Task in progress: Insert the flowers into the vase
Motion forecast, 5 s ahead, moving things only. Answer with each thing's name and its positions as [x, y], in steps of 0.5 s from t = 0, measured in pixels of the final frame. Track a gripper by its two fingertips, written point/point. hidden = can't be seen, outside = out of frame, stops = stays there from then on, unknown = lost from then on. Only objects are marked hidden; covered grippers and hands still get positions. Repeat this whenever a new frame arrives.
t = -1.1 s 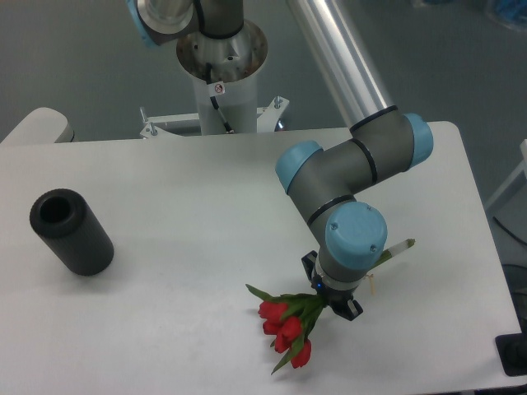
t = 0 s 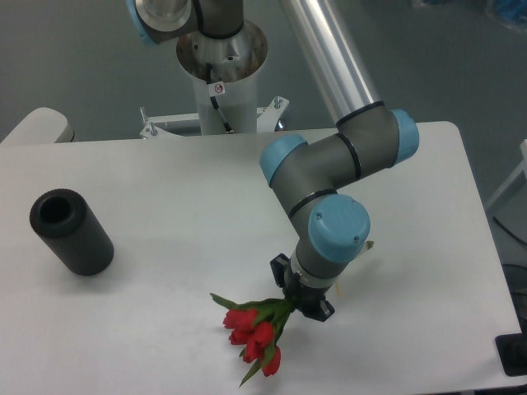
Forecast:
red tulip bouquet: [276, 317] [195, 323] [110, 312] [28, 237] [10, 185] [9, 177] [8, 177] [8, 179] [8, 180] [9, 179] [14, 183]
gripper: [297, 307]/[293, 302] [238, 324]/[234, 320] [142, 309]/[138, 304] [25, 245]/[23, 239] outside outside outside outside outside outside [7, 207]/[6, 188]

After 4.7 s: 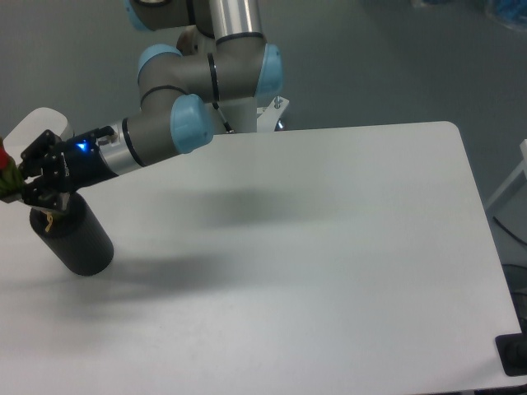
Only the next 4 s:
red tulip bouquet: [10, 180] [17, 185] [24, 190] [28, 193] stops
gripper: [1, 200]/outside [11, 209]/[10, 189] [42, 218]/[39, 189] [66, 227]/[57, 181] [112, 229]/[94, 184] [188, 253]/[161, 213] [326, 292]/[287, 259] [357, 309]/[320, 275] [364, 308]/[333, 271]

